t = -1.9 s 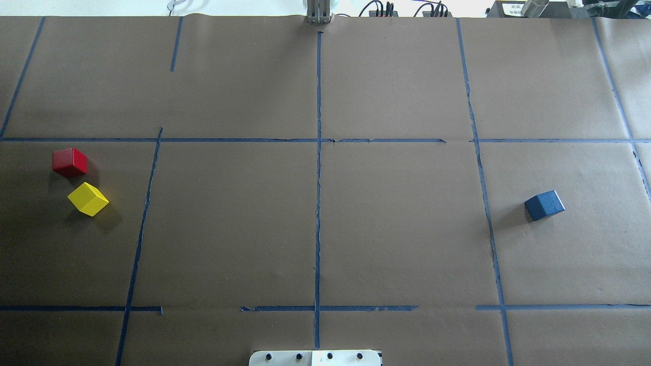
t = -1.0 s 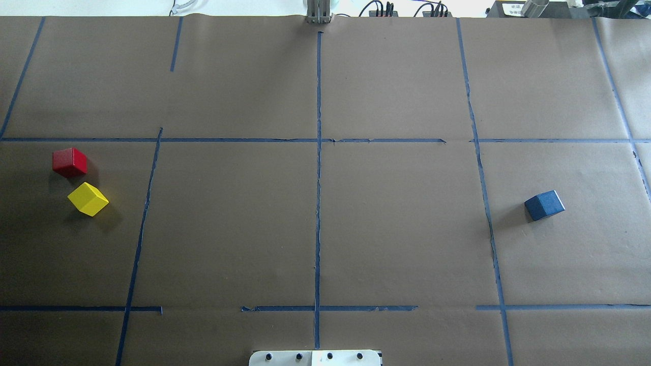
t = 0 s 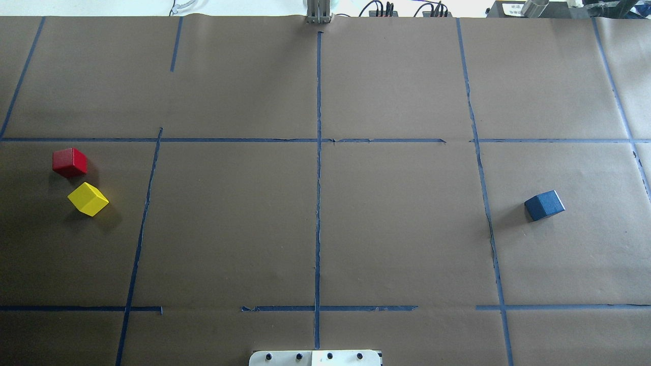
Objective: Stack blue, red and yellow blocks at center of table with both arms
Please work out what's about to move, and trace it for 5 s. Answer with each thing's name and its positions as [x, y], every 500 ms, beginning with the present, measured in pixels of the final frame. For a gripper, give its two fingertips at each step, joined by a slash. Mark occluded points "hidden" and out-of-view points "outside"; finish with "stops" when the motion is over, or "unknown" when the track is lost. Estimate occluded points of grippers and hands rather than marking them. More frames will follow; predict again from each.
blue block: [544, 205] [544, 205] [544, 205] [544, 205] [544, 205] [544, 205] [534, 200] [491, 174] [398, 180] [332, 183] [318, 185]
robot's right gripper: outside [611, 184]/[643, 175] [565, 197]/[597, 189] [531, 204]/[565, 196] [530, 210]/[563, 201] [530, 215]/[561, 206] [532, 213]/[553, 206] [492, 183]/[511, 179] [385, 181]/[406, 182] [316, 184]/[337, 188] [306, 186]/[327, 189]

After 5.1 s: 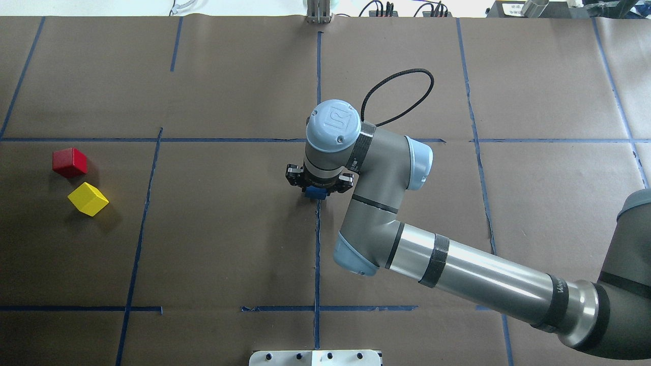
red block: [70, 163] [70, 163] [70, 163] [70, 163] [70, 163] [70, 163] [70, 163] [70, 163] [74, 159] [100, 136] [169, 128]
robot's left gripper: outside outside outside outside [3, 164]/[43, 161] [37, 165]/[75, 157] [44, 170]/[82, 162] [49, 170]/[86, 163] [60, 169]/[84, 165] [90, 142]/[112, 139] [158, 122]/[181, 119]
robot's right gripper: [306, 187]/[327, 191] [307, 190]/[331, 192] [298, 184]/[336, 187] [341, 161]/[383, 165] [401, 163]/[445, 165] [409, 164]/[452, 167] [409, 164]/[452, 167] [409, 164]/[452, 167] [408, 164]/[452, 167] [410, 164]/[454, 167] [432, 162]/[477, 166]

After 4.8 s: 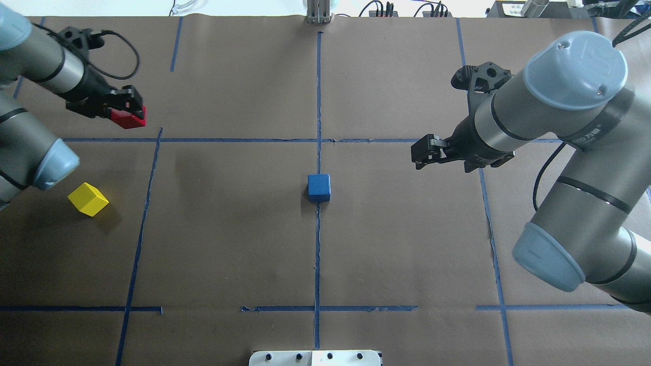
red block: [128, 115] [218, 144] [292, 166] [319, 169] [320, 173] [319, 174] [318, 176] stops
robot's left gripper: [122, 123]/[144, 119] [212, 140]/[235, 138] [289, 171]/[312, 171] [308, 173]/[331, 173] [310, 177]/[333, 177] [309, 178]/[332, 177] [305, 182]/[328, 181] [306, 183]/[329, 183] [306, 184]/[330, 183] [301, 182]/[340, 181] [277, 174]/[319, 174]
robot's right gripper: [419, 165]/[463, 167] [450, 157]/[495, 162] [475, 157]/[520, 162] [485, 157]/[530, 161] stops

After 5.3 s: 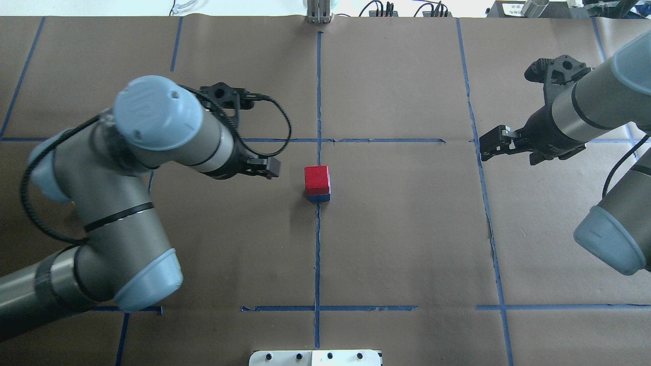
yellow block: hidden [88, 199] [88, 199] [88, 199] [88, 199] [88, 199] [89, 200] [89, 200] [89, 200] [98, 196] [118, 190]
robot's left gripper: [227, 170]/[269, 174] [138, 163]/[177, 180] [80, 166]/[113, 187] [60, 171]/[90, 193] [61, 177]/[90, 197] [71, 181]/[100, 198] [77, 187]/[105, 204] [79, 192]/[107, 210] [82, 195]/[105, 209] [85, 195]/[103, 207] [108, 183]/[126, 193]

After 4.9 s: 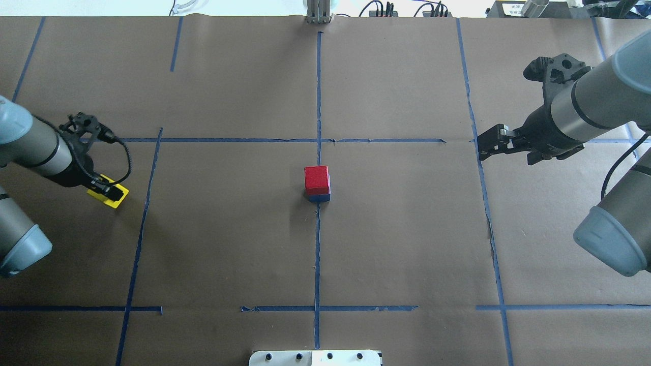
yellow block: [108, 191] [196, 177] [271, 172] [308, 170] [313, 172] stops
robot's left gripper: [103, 186]/[120, 196] [184, 171]/[206, 177] [264, 169]/[289, 170] [299, 173]/[324, 173] [303, 175]/[328, 174] [303, 172]/[328, 170] [304, 172]/[329, 170] [304, 171]/[329, 169] [298, 169]/[340, 166] [276, 148]/[321, 144] [144, 150]/[188, 156]
robot's right gripper: [481, 156]/[526, 160] [486, 151]/[531, 156] [496, 146]/[540, 150] [497, 145]/[541, 150] [497, 145]/[541, 150] [497, 146]/[541, 150] [497, 145]/[541, 150] [498, 146]/[542, 150] [497, 146]/[541, 151] [504, 140]/[548, 145] [548, 134]/[592, 133]

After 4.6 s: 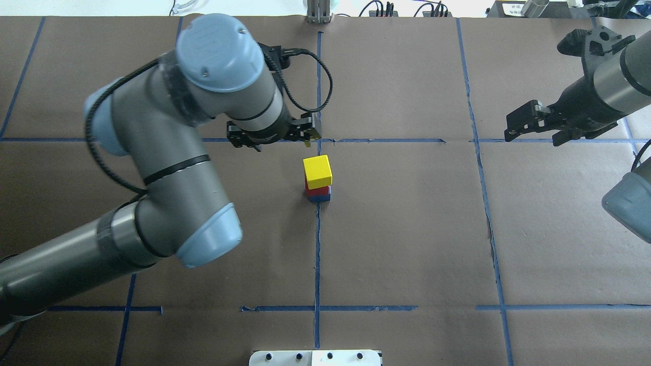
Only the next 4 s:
robot's left gripper: [256, 148]/[300, 145] [111, 147]/[155, 156] outside/[1, 148] outside outside outside outside outside outside
robot's right gripper: [509, 138]/[553, 142] [565, 134]/[609, 131] outside outside outside stops

